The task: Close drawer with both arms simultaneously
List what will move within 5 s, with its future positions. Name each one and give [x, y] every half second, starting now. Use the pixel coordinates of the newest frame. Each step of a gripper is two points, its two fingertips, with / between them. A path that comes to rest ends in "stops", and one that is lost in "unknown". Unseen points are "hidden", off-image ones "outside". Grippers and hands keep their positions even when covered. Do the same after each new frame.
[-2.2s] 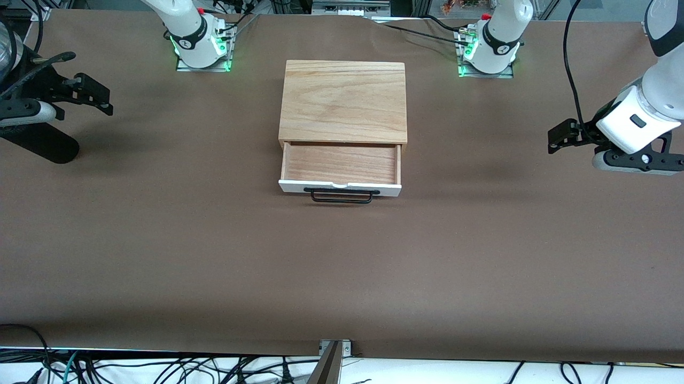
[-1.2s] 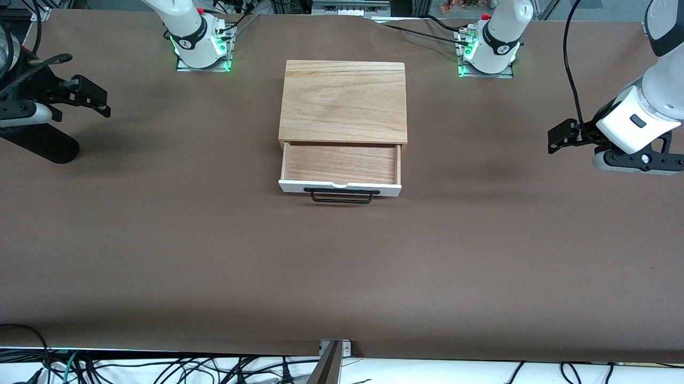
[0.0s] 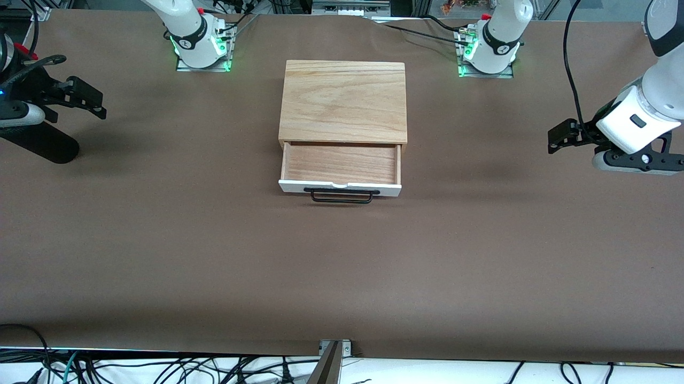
robot's left gripper: [550, 149]/[593, 153] [550, 149]/[592, 153] [508, 164]/[544, 170] [472, 183]/[507, 191] [446, 203]/[479, 210] [405, 206]/[434, 213] [386, 200]/[413, 208] [375, 202]/[402, 209] [368, 196]/[395, 204] [364, 192]/[391, 200] [362, 190]/[388, 198]
robot's right gripper: [58, 119]/[103, 116] [58, 119]/[103, 116] [66, 118]/[110, 115] [144, 144]/[176, 136] [217, 187]/[244, 179] [254, 210]/[277, 203] [271, 204]/[294, 196] [274, 201]/[297, 193] [275, 199]/[298, 192] stops

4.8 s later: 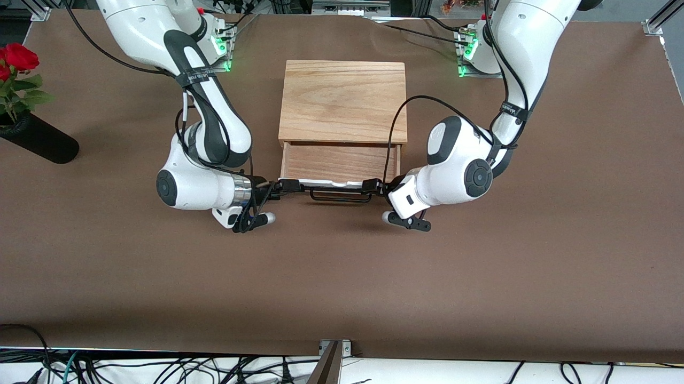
wooden drawer with white front: [341, 157] [341, 156] [341, 156] [341, 154] [341, 147] [342, 134] [343, 122] stops
robot's left gripper: [362, 190]/[388, 198] [362, 190]/[388, 197] [362, 190]/[388, 197] [362, 189]/[388, 196] [361, 184]/[387, 191] [356, 172]/[381, 180] [356, 157]/[381, 166] [357, 150]/[382, 159] [360, 155]/[386, 165] [401, 195]/[429, 203] [468, 199]/[501, 206]
robot's right gripper: [279, 197]/[302, 189] [281, 196]/[304, 189] [282, 195]/[304, 188] [282, 195]/[304, 188] [281, 189]/[303, 181] [282, 177]/[304, 170] [286, 159]/[307, 152] [287, 154]/[308, 146] [275, 157]/[295, 149] [240, 175]/[261, 166] [147, 171]/[178, 158]

